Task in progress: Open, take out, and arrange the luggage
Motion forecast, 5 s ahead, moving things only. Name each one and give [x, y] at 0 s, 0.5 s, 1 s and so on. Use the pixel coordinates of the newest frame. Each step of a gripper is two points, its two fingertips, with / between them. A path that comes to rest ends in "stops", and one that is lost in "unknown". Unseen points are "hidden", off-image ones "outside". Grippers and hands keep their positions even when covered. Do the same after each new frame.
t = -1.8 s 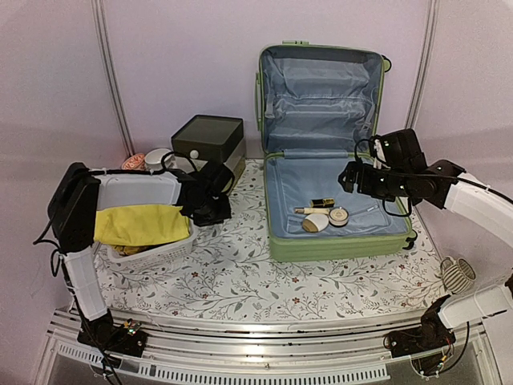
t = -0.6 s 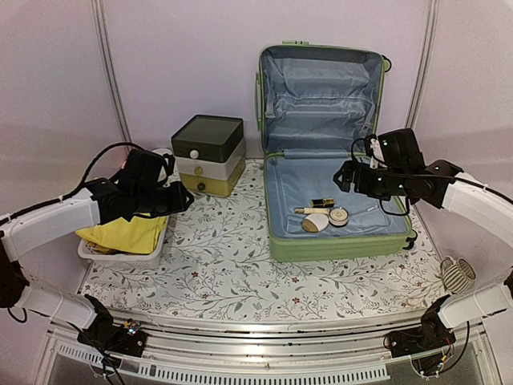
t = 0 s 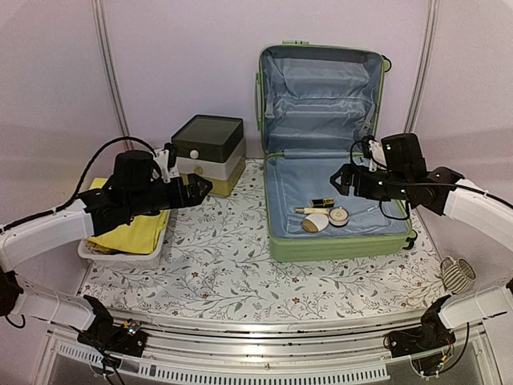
robot's left gripper: [185, 189]/[211, 185] [185, 183]/[209, 176] [196, 178]/[217, 170] [196, 177]/[208, 171] [179, 160]/[191, 155] [189, 159]/[199, 154] [192, 164]/[203, 160] [187, 163]/[201, 159] [193, 157]/[199, 156] [198, 160]/[204, 158] [204, 163]/[211, 161]

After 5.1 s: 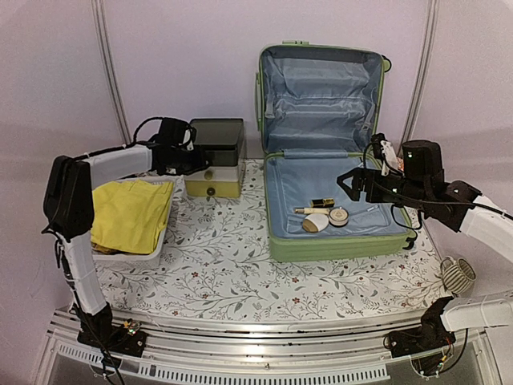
dark green drawer tier: [213, 142] [221, 145] [226, 147] [226, 147] [226, 147] [226, 147] [226, 147] [223, 146] [217, 144] [211, 142] [210, 141]
robot's left gripper: [205, 165]/[212, 163] [215, 170]/[222, 168] [215, 170]/[225, 167] [204, 170]/[222, 164] [187, 157]/[205, 149] [171, 136]/[187, 130] [183, 146]/[197, 141] [192, 141]/[192, 141] [186, 140]/[187, 140] [177, 137]/[177, 136] [178, 137]/[178, 137]
robot's right gripper: [338, 180]/[364, 182] [339, 179]/[365, 181] [339, 179]/[365, 181] [337, 181]/[363, 182] [336, 181]/[362, 183] [330, 183]/[355, 184] [329, 182]/[354, 184] stops

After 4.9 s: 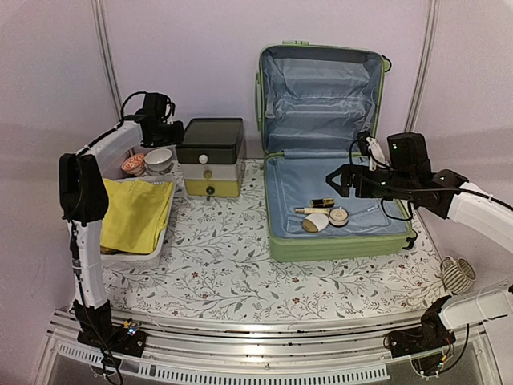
dark green drawer tier: [210, 141] [210, 141] [210, 141] [210, 141] [209, 144] [212, 147] [213, 148] [213, 148] [210, 147] [206, 146] [199, 147]
robot's left gripper: [178, 138]/[179, 138] [177, 138]/[182, 136] [173, 135]/[185, 130] [184, 139]/[188, 136] [180, 147]/[185, 143] [183, 161]/[194, 153] [177, 165]/[196, 150] [173, 152]/[191, 140] [175, 149]/[179, 146] [176, 149]/[178, 147] [174, 152]/[175, 151]
robot's right gripper: [327, 180]/[352, 181] [326, 180]/[352, 182] [326, 180]/[352, 182] [326, 181]/[352, 182] [325, 181]/[350, 182] [317, 184]/[341, 186] [316, 185]/[340, 187] [315, 186]/[339, 187] [314, 186]/[338, 188] [306, 187]/[328, 190] [302, 189]/[324, 193]

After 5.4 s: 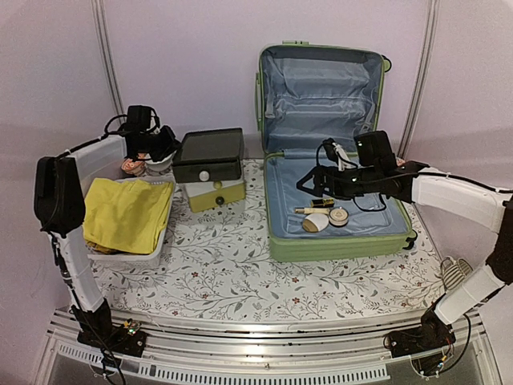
robot's left gripper: [178, 145]/[178, 145] [173, 145]/[178, 140] [163, 141]/[183, 124] [186, 113]/[210, 120] [230, 148]/[243, 170] [227, 154]/[235, 167] [230, 151]/[233, 157] [235, 149]/[237, 151] [236, 146]/[244, 153] [234, 140]/[255, 158] [215, 116]/[242, 127]
robot's right gripper: [297, 186]/[319, 190] [277, 172]/[296, 178] [280, 172]/[300, 177] [295, 171]/[315, 173] [313, 174]/[334, 174] [315, 173]/[336, 174] stops

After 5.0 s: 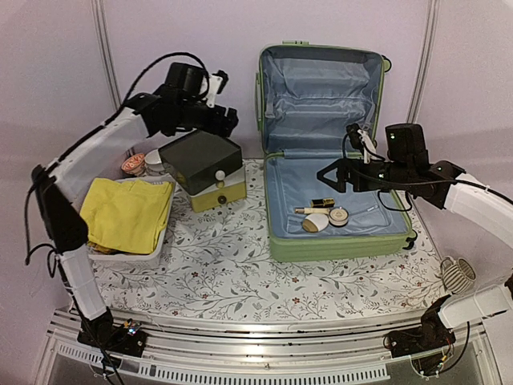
robot's left gripper: [209, 115]/[237, 124] [169, 184]/[198, 169] [166, 183]/[185, 170] [176, 171]/[187, 162] [175, 159]/[179, 155] [170, 155]/[174, 151] [172, 153]/[176, 147] [173, 151]/[178, 145] [173, 157]/[187, 140] [174, 168]/[191, 147] [177, 169]/[191, 146]

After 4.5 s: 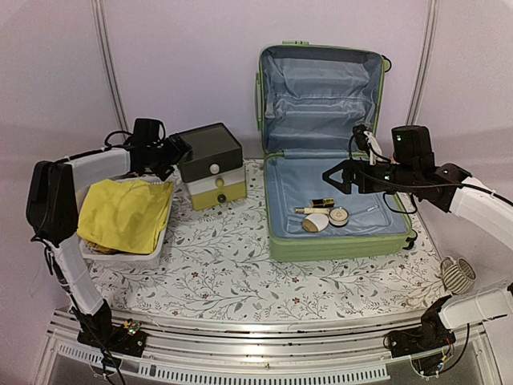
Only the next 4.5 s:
robot's left gripper: [174, 168]/[191, 147] [177, 169]/[191, 146] [170, 176]/[181, 151] [167, 177]/[175, 155] [174, 178]/[180, 156] [180, 177]/[184, 156] [181, 174]/[184, 157] [179, 172]/[180, 155] [178, 153]/[179, 137] [168, 157]/[175, 134]

